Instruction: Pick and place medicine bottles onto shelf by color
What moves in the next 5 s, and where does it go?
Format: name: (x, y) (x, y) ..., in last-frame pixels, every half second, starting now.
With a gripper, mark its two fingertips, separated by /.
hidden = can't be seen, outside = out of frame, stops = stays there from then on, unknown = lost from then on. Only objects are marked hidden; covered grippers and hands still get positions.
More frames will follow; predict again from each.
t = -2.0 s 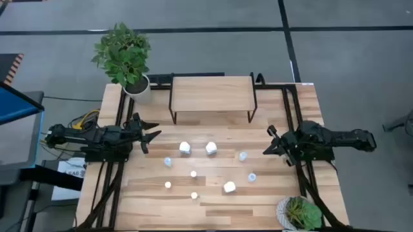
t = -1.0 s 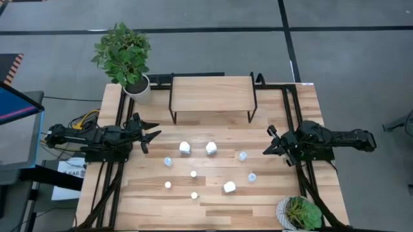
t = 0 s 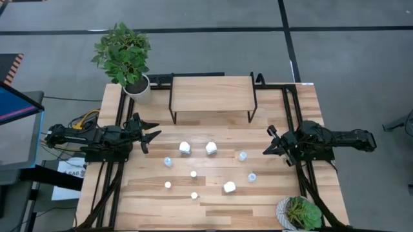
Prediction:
robot's left gripper: (160, 125)/(161, 131) (160, 125)/(161, 131) (160, 126)/(162, 132) (160, 127)/(160, 133) (157, 124)/(157, 133) (177, 126)/(177, 138) (182, 129)/(182, 140) stops
robot's right gripper: (263, 154)/(262, 153) (263, 153)/(262, 152) (265, 151)/(264, 150) (262, 137)/(262, 135) (277, 132)/(274, 121) (258, 145)/(255, 135) (244, 157)/(243, 148) (243, 159)/(243, 149) (243, 160)/(242, 150) stops

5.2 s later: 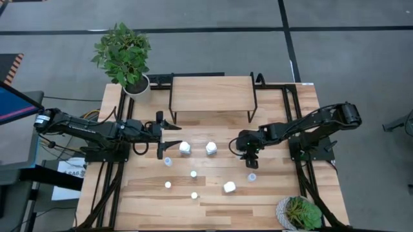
small translucent bottle: hidden (228, 116) hidden hidden (236, 83) stops
robot's right gripper: (240, 159)/(239, 153) (228, 134)/(229, 128) (235, 81)/(238, 77) (232, 82)/(236, 78) (231, 83)/(237, 77) (231, 81)/(236, 75) (249, 131)/(252, 122) (260, 179)/(260, 169) (256, 178)/(258, 168) (253, 180)/(255, 171) (251, 181)/(253, 172)

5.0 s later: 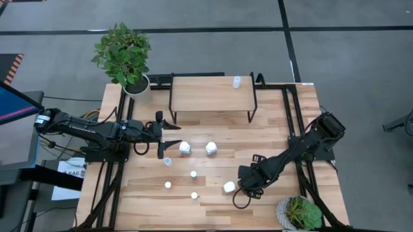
robot's left gripper: (181, 129)/(182, 140) (181, 129)/(182, 140) (181, 129)/(182, 140) (181, 129)/(182, 140) (181, 129)/(182, 140) (181, 129)/(182, 140) (181, 129)/(182, 140) (181, 129)/(182, 140) (181, 129)/(182, 140) (171, 140)/(171, 150) (170, 141)/(170, 151)
robot's right gripper: (251, 182)/(253, 172) (250, 179)/(252, 171) (248, 172)/(248, 166) (234, 122)/(236, 116) (236, 94)/(240, 91) (234, 97)/(238, 93) (234, 94)/(241, 88) (235, 87)/(242, 81) (236, 119)/(239, 110) (259, 134)/(263, 126) (229, 146)/(231, 136)

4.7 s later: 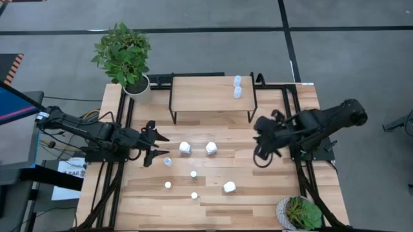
robot's right gripper: (252, 138)/(256, 130) (216, 144)/(217, 134) (212, 151)/(212, 140) (209, 154)/(208, 143) (211, 151)/(209, 140) (211, 151)/(209, 140) (212, 151)/(211, 141) (220, 148)/(219, 137) (225, 146)/(225, 135) (227, 143)/(228, 128) (224, 148)/(221, 134)

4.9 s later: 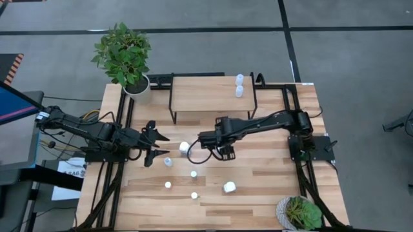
large white medicine bottle: (215, 147) hidden (215, 147) hidden hidden hidden hidden (210, 83) (216, 84) (220, 84) hidden
robot's right gripper: (225, 146)/(223, 132) (223, 149)/(220, 135) (222, 147)/(219, 134) (222, 150)/(218, 137) (221, 150)/(218, 140) (218, 144)/(216, 137) (203, 107)/(202, 99) (211, 84)/(211, 78) (216, 85)/(216, 79) (215, 87)/(216, 77) (212, 105)/(212, 93)

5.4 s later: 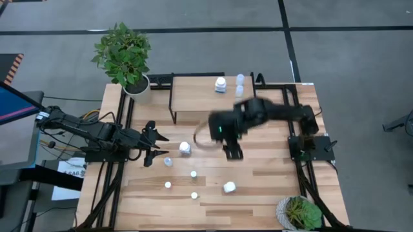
large white medicine bottle: (229, 187) hidden hidden hidden hidden hidden hidden hidden hidden (219, 91) (219, 91)
robot's right gripper: (223, 150)/(221, 137) (227, 188)/(225, 174) (231, 194)/(230, 181) (230, 191)/(230, 179) (230, 192)/(230, 180) (229, 188)/(228, 179) (219, 161)/(218, 154) (218, 111)/(219, 103) (220, 97)/(221, 90) (220, 93)/(221, 86) (220, 94)/(221, 86)

